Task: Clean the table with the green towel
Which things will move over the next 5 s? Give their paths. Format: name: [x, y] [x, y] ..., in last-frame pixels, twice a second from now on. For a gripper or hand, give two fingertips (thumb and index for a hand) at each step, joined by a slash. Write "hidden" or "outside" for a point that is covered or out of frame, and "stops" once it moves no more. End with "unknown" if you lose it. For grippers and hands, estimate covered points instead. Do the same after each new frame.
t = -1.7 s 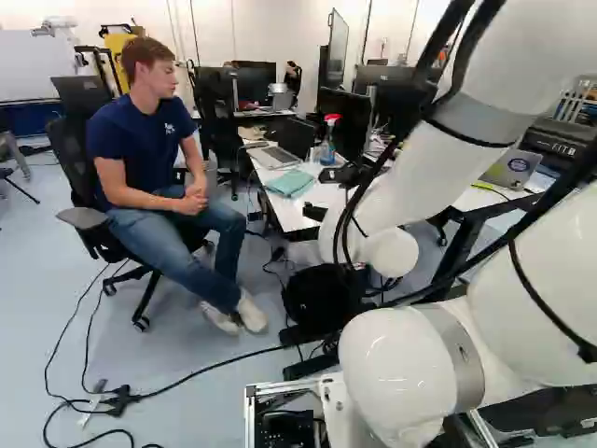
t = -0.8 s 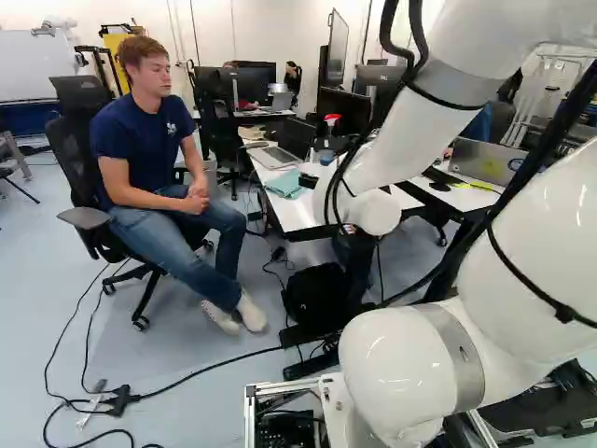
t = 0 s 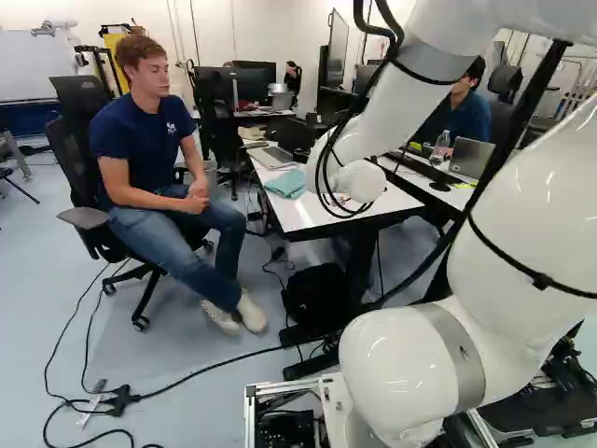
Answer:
robot's right gripper: [298, 152]/[336, 151] [295, 143]/[331, 143] [291, 144]/[325, 143] [286, 149]/[320, 148] [283, 155]/[316, 154] [279, 161]/[312, 159] [275, 158]/[307, 156] [275, 164]/[305, 162] [275, 172]/[305, 170] [275, 180]/[304, 178] [277, 182]/[301, 180]

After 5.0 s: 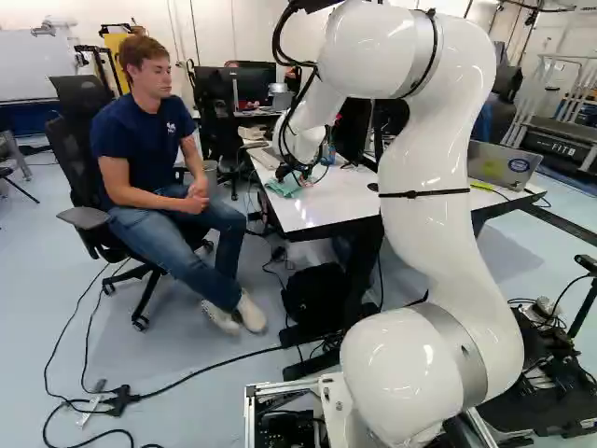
green towel: [290, 183] [290, 184] [290, 184] [291, 184] [293, 179] [298, 173] [308, 165] [318, 158] [330, 157] [340, 159] [345, 163]
robot's right gripper: [277, 182]/[301, 180] [288, 182]/[290, 182] [288, 182]/[290, 182] [288, 175]/[290, 175] [289, 167]/[290, 167] [297, 159]/[299, 158] [309, 150]/[310, 150] [320, 143]/[322, 143] [332, 144]/[334, 144] [344, 145]/[346, 145] [354, 146]/[356, 146]

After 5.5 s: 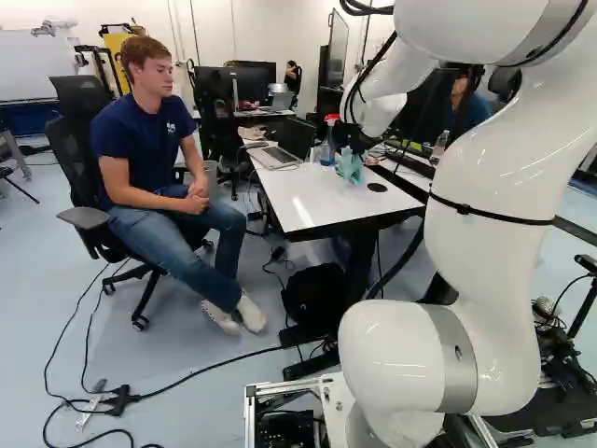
green towel: [349, 167] [350, 175] [350, 181] stops
robot's right gripper: [353, 153]/[355, 153] [353, 161]/[355, 161] [353, 169]/[354, 169] [351, 176]/[353, 176] [351, 177]/[353, 177] [351, 178]/[353, 178] [351, 181]/[353, 181] [351, 184]/[353, 184] [351, 186]/[353, 186] [350, 184]/[351, 184] [347, 181]/[349, 181]

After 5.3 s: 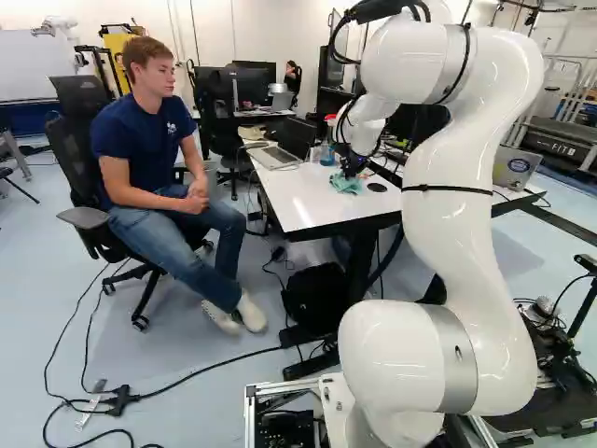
robot's right gripper: [346, 179]/[347, 179] [345, 177]/[346, 177] [349, 181]/[350, 181] [356, 186]/[357, 186] [353, 183]/[354, 183] [346, 178]/[347, 178] [342, 175]/[343, 175] [345, 179]/[347, 179] [350, 184]/[351, 184] [351, 179]/[353, 179] [353, 172]/[355, 172]

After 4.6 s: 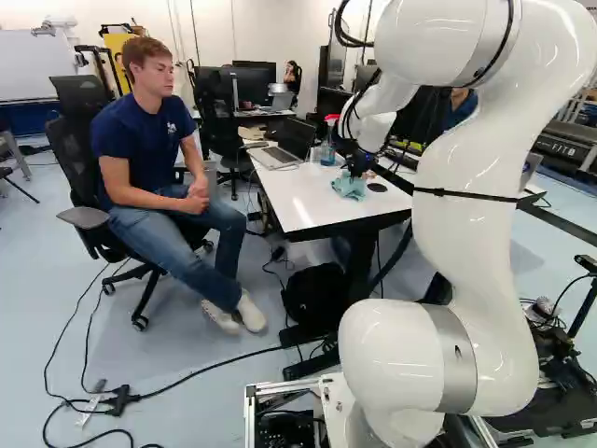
green towel: [349, 186] [352, 184] [358, 184] [361, 182] [362, 180] [363, 178] [363, 178] [358, 176] [351, 174] [343, 173] [329, 170]
human hand on the left: [204, 197]/[208, 203] [204, 197]/[208, 203] [204, 197]/[208, 203] [203, 195]/[208, 200] [201, 192]/[208, 198] [201, 193]/[208, 199] [201, 194]/[208, 199] [200, 195]/[207, 201] [198, 198]/[205, 203] [196, 200]/[202, 205] [193, 203]/[201, 210]
human hand on the right: [191, 191]/[195, 201] [191, 191]/[195, 201] [191, 191]/[195, 201] [191, 190]/[195, 199] [190, 188]/[195, 197] [190, 189]/[195, 198] [190, 189]/[195, 198] [189, 190]/[193, 199] [186, 192]/[190, 201] [183, 194]/[188, 203] [180, 199]/[185, 208]
robot's right gripper: [351, 177]/[353, 177] [354, 171]/[356, 171] [360, 170]/[362, 170] [363, 168]/[365, 168] [365, 165]/[367, 165] [366, 163]/[368, 163] [366, 162]/[368, 162] [366, 162]/[368, 162] [359, 160]/[361, 160] [346, 158]/[348, 158] [331, 155]/[333, 155]

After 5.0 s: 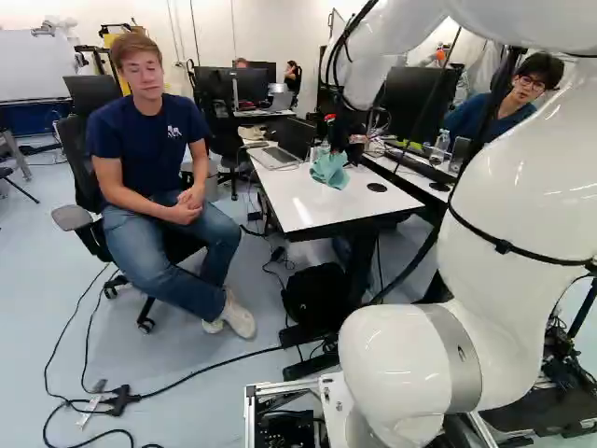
green towel: [329, 170] [315, 165] [301, 162] [291, 172] [290, 190] stops
human hand on the left: [193, 203]/[201, 210] [196, 209]/[204, 215] [197, 209]/[205, 215] [198, 209]/[207, 214] [198, 209]/[206, 214] [191, 213]/[200, 219] [189, 214]/[198, 221] [194, 211]/[203, 217] [200, 207]/[208, 212] [206, 203]/[213, 209] [209, 201]/[215, 206]
human hand on the right: [180, 199]/[185, 208] [182, 204]/[188, 214] [183, 204]/[188, 214] [184, 204]/[190, 213] [184, 204]/[189, 214] [178, 207]/[182, 217] [176, 209]/[180, 218] [180, 206]/[186, 215] [187, 202]/[192, 211] [194, 198]/[199, 207] [198, 195]/[202, 204]
robot's right gripper: [331, 155]/[333, 155] [316, 152]/[318, 152] [302, 149]/[303, 149] [292, 148]/[293, 148] [281, 145]/[305, 147] [276, 143]/[311, 145] [276, 143]/[311, 145] [277, 144]/[311, 146] [279, 147]/[314, 149] [283, 153]/[318, 155] [289, 163]/[324, 163]

